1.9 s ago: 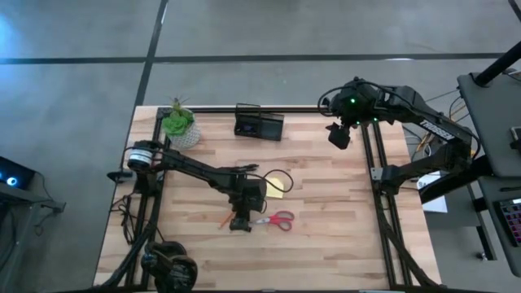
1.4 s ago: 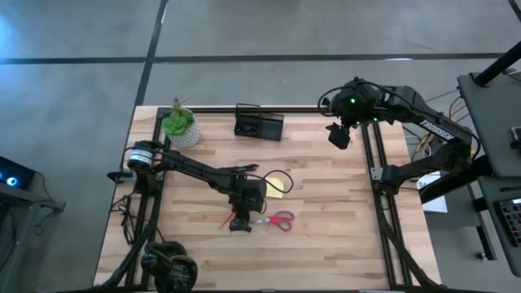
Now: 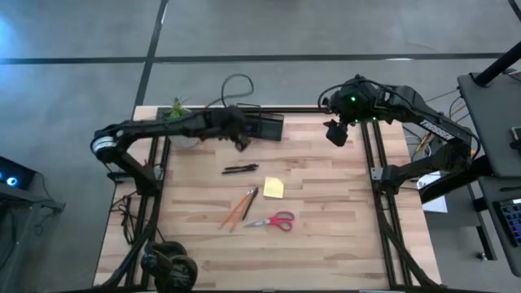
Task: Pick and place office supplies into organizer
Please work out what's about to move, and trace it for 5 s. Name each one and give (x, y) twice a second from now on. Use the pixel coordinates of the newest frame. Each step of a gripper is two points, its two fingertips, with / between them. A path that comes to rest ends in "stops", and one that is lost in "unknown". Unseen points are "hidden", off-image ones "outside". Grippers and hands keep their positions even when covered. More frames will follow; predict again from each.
robot's left gripper: (240, 129)/(240, 129) (250, 131)/(250, 131) (253, 145)/(257, 150) (255, 143)/(261, 149) (251, 143)/(258, 144) (246, 136)/(254, 140) (252, 136)/(256, 141) (253, 144)/(256, 149) (255, 139)/(258, 144) stops

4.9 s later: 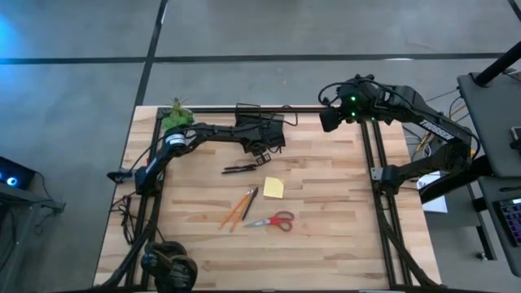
robot's left gripper: (254, 139)/(257, 144) (259, 140)/(259, 140) (260, 141)/(260, 141) (252, 124)/(252, 124) (249, 124)/(249, 124) (248, 128)/(252, 135) (245, 181)/(247, 188) (245, 203)/(243, 211) (233, 221)/(231, 230) (230, 232)/(231, 241) (229, 233)/(228, 243)
robot's right gripper: (323, 115)/(334, 110) (323, 115)/(334, 111) (323, 115)/(334, 111) (323, 115)/(334, 111) (323, 115)/(334, 111) (323, 116)/(333, 111) (321, 125)/(330, 120) (316, 176)/(320, 167) (296, 213)/(296, 201) (286, 229)/(285, 217) (283, 224)/(284, 213)

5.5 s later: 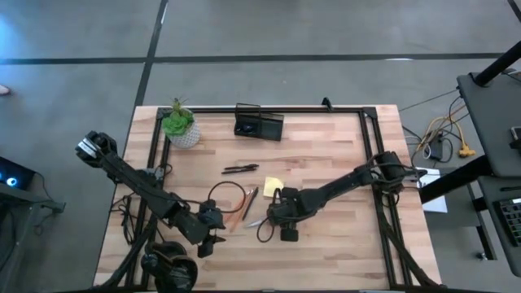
red-handled scissors: (271, 219) (275, 179) (280, 139) (284, 98) (278, 97) (273, 95) (269, 98) (269, 102) (264, 107) hidden (258, 113)
robot's left gripper: (225, 230)/(225, 240) (226, 230)/(226, 240) (234, 220)/(236, 229) (227, 186)/(231, 194) stops
robot's right gripper: (284, 223)/(284, 216) (291, 203)/(292, 200) (301, 142)/(301, 139) (293, 99)/(292, 96) (282, 93)/(281, 90) (280, 90)/(278, 88) (274, 97)/(273, 94) (276, 100)/(274, 98) (270, 107)/(268, 102) (272, 104)/(270, 94) (278, 162)/(280, 151)

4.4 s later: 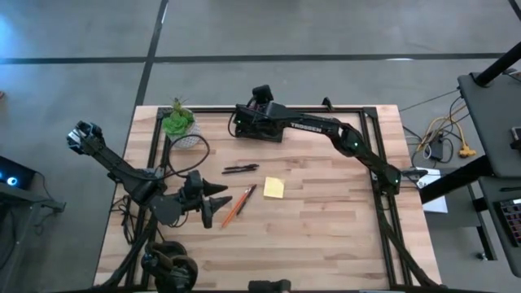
yellow sticky note pad: (274, 188) (274, 188) (274, 188) hidden hidden (274, 178) (274, 177) (274, 177) (273, 173) (265, 134) hidden
robot's right gripper: (272, 104)/(270, 95) (270, 157)/(273, 147) (280, 194)/(280, 183) (275, 204)/(273, 193) (273, 195)/(272, 184) (277, 186)/(279, 176) (279, 170)/(283, 162) (279, 175)/(282, 168) (278, 171)/(278, 171) (273, 133)/(273, 133) (283, 123)/(283, 123)

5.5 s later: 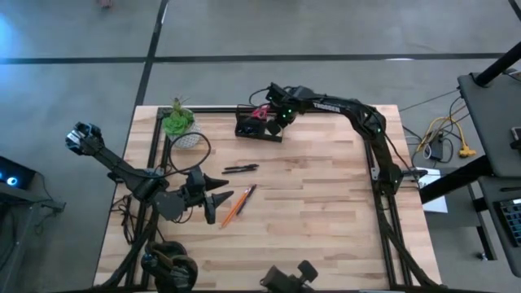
yellow sticky note pad: (271, 127) (270, 131) (270, 131) (270, 131) (270, 131) (270, 131) (270, 131) (270, 132) (268, 133) (266, 134) (264, 135)
black pen: (242, 167) (242, 167) (242, 167) (242, 167) (242, 167) (243, 166) (251, 161) (255, 152) (253, 137) (252, 121) (249, 113)
robot's left gripper: (229, 182)/(233, 191) (228, 174)/(232, 183) (237, 167)/(240, 175) (239, 166)/(239, 175) (237, 162)/(238, 170) (238, 166)/(238, 170) (240, 172)/(241, 172) (256, 133)/(257, 133) (253, 99)/(253, 99) (252, 111)/(253, 111) (245, 116)/(246, 117)
robot's right gripper: (279, 125)/(279, 125) (273, 128)/(280, 122) (277, 137)/(280, 125) (287, 147)/(290, 135) (289, 150)/(292, 138) (287, 150)/(291, 138) (287, 150)/(291, 138) (288, 135)/(294, 125) (284, 131)/(291, 120) stops

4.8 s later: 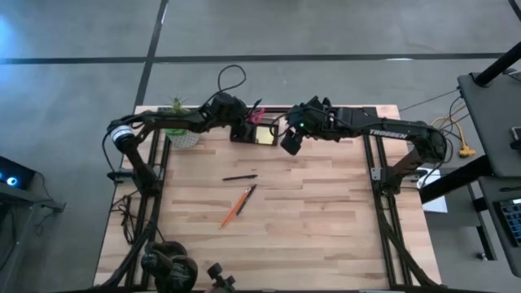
black pen: (251, 112) (246, 115) (242, 119) (239, 121) (239, 121) (239, 121) (239, 121) (239, 122) stops
black pen: (240, 177) (240, 177) (240, 177) (240, 177) (240, 178) (242, 170) (244, 131) (244, 110) (240, 116) (235, 123) (234, 124)
robot's left gripper: (247, 115)/(248, 116) (240, 116)/(243, 119) (237, 139)/(239, 145) (230, 184)/(228, 190) (237, 177)/(237, 184) (236, 180)/(236, 183) (248, 157)/(248, 158) (245, 107)/(246, 107) (243, 116)/(243, 116) (233, 115)/(238, 120) (229, 165)/(232, 171)

